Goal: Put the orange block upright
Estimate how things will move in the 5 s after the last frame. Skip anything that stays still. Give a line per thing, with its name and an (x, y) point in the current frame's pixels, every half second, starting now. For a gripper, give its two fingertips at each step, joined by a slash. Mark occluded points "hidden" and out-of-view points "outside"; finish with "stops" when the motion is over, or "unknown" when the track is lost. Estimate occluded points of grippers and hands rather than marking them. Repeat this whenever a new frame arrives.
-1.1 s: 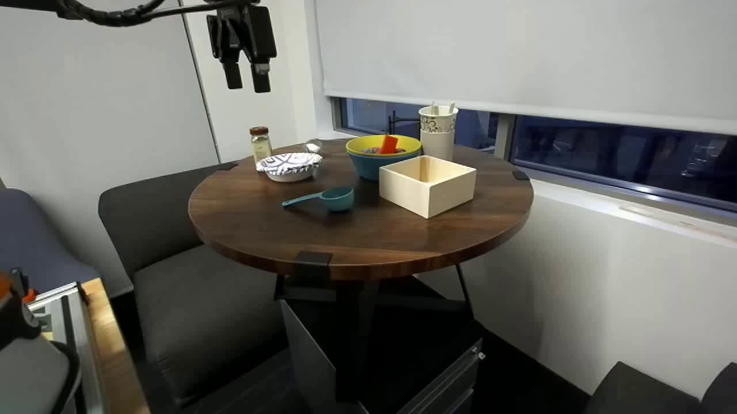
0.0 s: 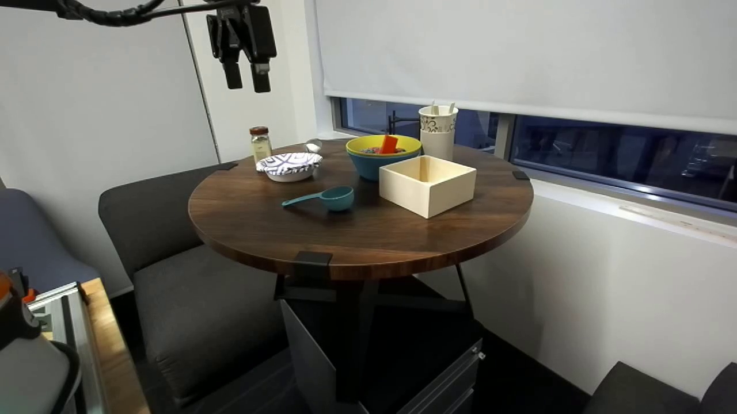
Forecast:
gripper: (264, 92)/(237, 89) (264, 92)/(237, 89) (275, 86)/(249, 82) (311, 92)/(297, 87) (345, 106)/(334, 102) (374, 118)/(363, 113) (377, 130)/(372, 125) (390, 137)/(386, 131) (391, 144)/(388, 140) (392, 145)/(390, 143) (390, 131)/(387, 130)

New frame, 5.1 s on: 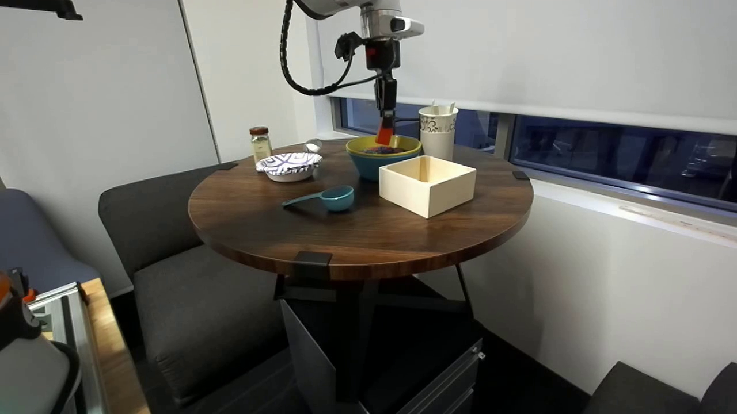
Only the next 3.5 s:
orange block: (385, 132) (367, 135) (367, 146) (368, 147) (357, 147) stops
gripper: (389, 129)/(387, 128) (371, 129)/(369, 128) (371, 143)/(369, 141) (374, 146)/(370, 143) (362, 146)/(357, 144) (361, 147)/(356, 146) (363, 149)/(353, 147) (366, 120)/(347, 118)

